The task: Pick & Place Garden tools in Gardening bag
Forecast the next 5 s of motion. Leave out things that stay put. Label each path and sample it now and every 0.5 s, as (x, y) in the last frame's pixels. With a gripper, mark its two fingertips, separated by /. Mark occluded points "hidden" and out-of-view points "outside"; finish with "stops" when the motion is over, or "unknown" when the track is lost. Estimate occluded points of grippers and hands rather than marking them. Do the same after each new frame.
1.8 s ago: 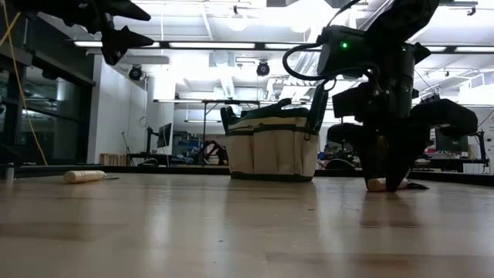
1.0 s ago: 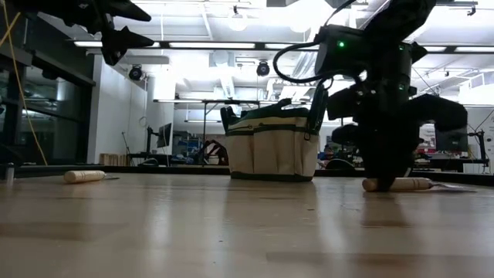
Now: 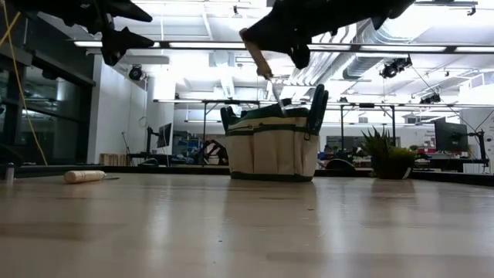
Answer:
wide trowel with wooden handle: (265, 72) (280, 71) (263, 67) (266, 80) (266, 92) (272, 95) (274, 93) (271, 94) (272, 102) stops
robot's right gripper: (243, 38)/(245, 42) (275, 43)/(279, 46) (254, 28)/(259, 29) (260, 46)/(265, 46) (260, 58)/(265, 58) (265, 64)/(270, 64) (268, 62)/(272, 62) (265, 61)/(270, 61) (267, 71)/(272, 71) (267, 71)/(272, 71) (263, 73)/(269, 73)

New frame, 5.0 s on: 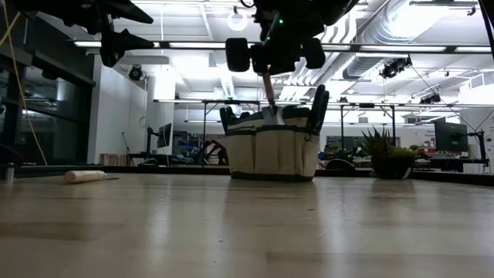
wide trowel with wooden handle: (272, 103) (272, 103) (268, 107) (265, 111) (264, 120) (262, 128) stops
robot's left gripper: (155, 43)/(153, 21) (155, 43)/(153, 21) (155, 43)/(153, 21) (154, 43)/(153, 21) (154, 44)/(153, 21) (154, 44)/(153, 22) (154, 44)/(154, 22) (155, 45)/(154, 24) (154, 52)/(155, 31) (140, 69)/(140, 50) (117, 90)/(123, 71)
robot's right gripper: (263, 73)/(269, 73) (263, 73)/(270, 72) (259, 75)/(266, 74) (257, 82)/(265, 82) (259, 76)/(275, 77) (258, 57)/(267, 60) (256, 75)/(256, 75) (257, 89)/(257, 89) (303, 85)/(303, 85) (333, 81)/(333, 82) (339, 71)/(339, 71)

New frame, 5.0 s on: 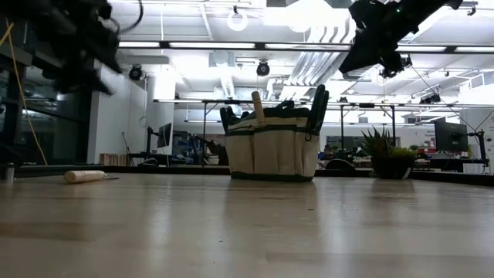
robot's left gripper: (117, 90)/(123, 71) (58, 109)/(85, 94) (69, 113)/(97, 98) (69, 121)/(98, 108) (78, 116)/(103, 102) (55, 118)/(84, 104) (27, 126)/(62, 117) (63, 150)/(93, 146) (69, 175)/(100, 172) (59, 188)/(83, 189) (59, 188)/(66, 189)
robot's right gripper: (339, 71)/(339, 71) (345, 73)/(345, 73) (346, 73)/(346, 73) (345, 71)/(345, 71) (344, 69)/(344, 70) (345, 71)/(345, 71) (348, 76)/(349, 77) (350, 79)/(354, 83) (350, 78)/(354, 83) (350, 78)/(353, 83) (346, 74)/(350, 79)

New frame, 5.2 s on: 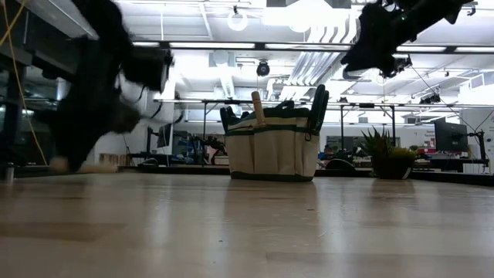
narrow trowel with wooden handle: (90, 168) (164, 85) (195, 60) (222, 47) (240, 36) (250, 22) (254, 14) (256, 13) (260, 15) (263, 22) (270, 25)
robot's left gripper: (67, 173)/(72, 173) (143, 95)/(145, 94) (175, 60)/(177, 59) (201, 62)/(203, 61) (217, 45)/(219, 42) (230, 24)/(231, 19) (230, 25)/(232, 20) (230, 22)/(232, 16) (231, 22)/(233, 16) (236, 30)/(241, 12) (223, 23)/(228, 12)
robot's right gripper: (341, 65)/(343, 71) (323, 27)/(323, 36) (295, 1)/(296, 9) (267, 0)/(267, 5) (274, 25)/(270, 18) (273, 23)/(268, 13) (270, 15)/(267, 11) (272, 18)/(271, 16) (276, 23)/(276, 23) (279, 28)/(279, 28) (292, 43)/(292, 43)

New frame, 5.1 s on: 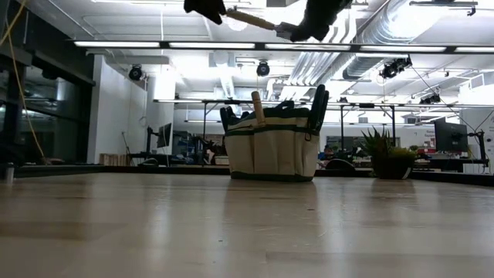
narrow trowel with wooden handle: (272, 26) (283, 33) (283, 20) hidden hidden hidden hidden hidden hidden hidden (288, 2)
robot's left gripper: (221, 23)/(225, 14) (213, 36)/(218, 31) (240, 37)/(245, 27) outside outside outside outside outside outside outside outside
robot's right gripper: (291, 41)/(291, 41) (293, 44)/(293, 44) (286, 39)/(286, 39) outside outside outside outside outside outside outside outside/(295, 1)

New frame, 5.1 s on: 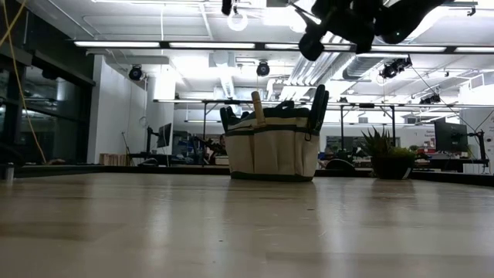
narrow trowel with wooden handle: (288, 2) (279, 9) (279, 10) (278, 9) (273, 17) (249, 32) (220, 56) (216, 78) (220, 93) (224, 104) (225, 109)
robot's left gripper: outside (266, 8)/(268, 5) (266, 8)/(268, 4) (267, 1)/outside (264, 4)/(266, 0) (240, 23)/(243, 19) (210, 47)/(214, 44) (210, 67)/(214, 65) (212, 81)/(216, 79) (220, 92)/(224, 90) (218, 96)/(222, 94)
robot's right gripper: outside/(296, 4) outside/(299, 13) outside/(302, 15) outside/(302, 16) (310, 1)/(301, 17) (312, 11)/(304, 27) (310, 16)/(303, 31) (310, 17)/(303, 33) (310, 19)/(303, 34) stops

